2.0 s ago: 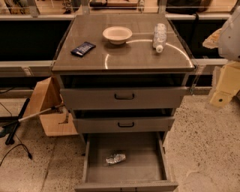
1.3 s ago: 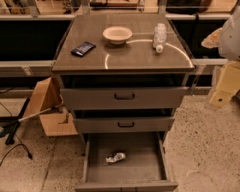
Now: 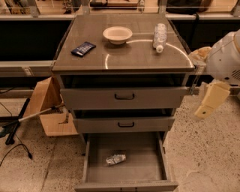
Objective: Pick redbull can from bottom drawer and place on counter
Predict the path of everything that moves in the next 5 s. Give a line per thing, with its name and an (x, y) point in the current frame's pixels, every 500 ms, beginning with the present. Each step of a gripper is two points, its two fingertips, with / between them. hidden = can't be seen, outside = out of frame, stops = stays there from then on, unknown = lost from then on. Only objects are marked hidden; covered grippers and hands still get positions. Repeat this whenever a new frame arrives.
robot gripper with yellow fingers: (189, 56)/(195, 118) (179, 63)/(184, 123) (172, 68)/(175, 127) (168, 70)/(170, 127) (167, 75)/(168, 129) (167, 87)/(167, 135) (165, 95)/(165, 140) (163, 104)/(164, 146) (161, 111)/(162, 152) (160, 114)/(160, 154) (158, 119)/(160, 158)

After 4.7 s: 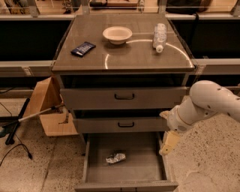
robot gripper with yellow fingers: (160, 114)/(160, 154) (157, 122)/(160, 161) (153, 127)/(157, 163) (149, 130)/(154, 164) (149, 132)/(154, 166) (145, 132)/(149, 165) (140, 133)/(144, 164) (137, 134)/(140, 164) (135, 135)/(136, 166) (133, 137)/(133, 167) (132, 138)/(132, 168)

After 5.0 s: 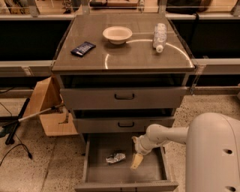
robot gripper with yellow fingers: (132, 138)/(132, 168) (129, 138)/(129, 168) (126, 139)/(127, 168) (123, 140)/(125, 169) (120, 142)/(122, 170) (120, 143)/(122, 172) (121, 143)/(120, 171) (122, 143)/(119, 170) (122, 143)/(119, 171) (122, 143)/(118, 171) (121, 143)/(117, 170)

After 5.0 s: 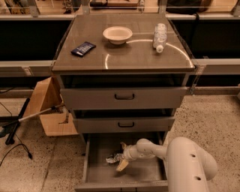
crushed silver Red Bull can: (116, 158) (116, 158) (116, 158) (115, 157) (115, 155) (116, 156) (116, 157) (117, 157) (118, 157) (119, 155) (117, 151)
robot gripper with yellow fingers: (121, 143)/(117, 170) (120, 144)/(117, 168) (119, 144)/(117, 165) (118, 147)/(116, 162) (117, 149)/(116, 160) (118, 150)/(116, 161) (118, 151)/(117, 161) (119, 151)/(117, 162) (120, 151)/(119, 162) (121, 149)/(120, 161) (120, 145)/(118, 157)

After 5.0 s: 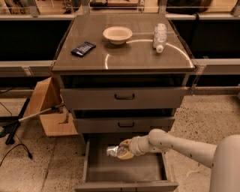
crushed silver Red Bull can: (117, 151) (115, 145) (114, 143) (111, 141) (107, 135) (102, 129) (97, 122) (96, 114) (96, 112) (97, 103) (97, 93)
robot gripper with yellow fingers: (120, 145)/(118, 157) (117, 139)/(116, 151) (117, 136)/(116, 149) (114, 133)/(113, 147) (110, 127)/(109, 141) (106, 120)/(104, 135) (102, 112)/(100, 128) (100, 105)/(99, 122) (99, 102)/(99, 120) (101, 93)/(100, 111) (101, 83)/(101, 101)

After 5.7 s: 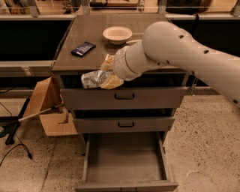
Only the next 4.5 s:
crushed silver Red Bull can: (97, 79) (97, 74) (96, 69) (94, 57) (92, 45) (91, 35) (95, 36) (100, 42) (101, 48) (101, 52)
robot gripper with yellow fingers: (101, 69)/(101, 87) (100, 64)/(101, 82) (99, 59)/(101, 76) (97, 47)/(99, 65) (95, 34)/(98, 53) (95, 23)/(98, 43) (98, 25)/(101, 43) (102, 32)/(104, 49) (103, 36)/(105, 54) (103, 41)/(105, 58)

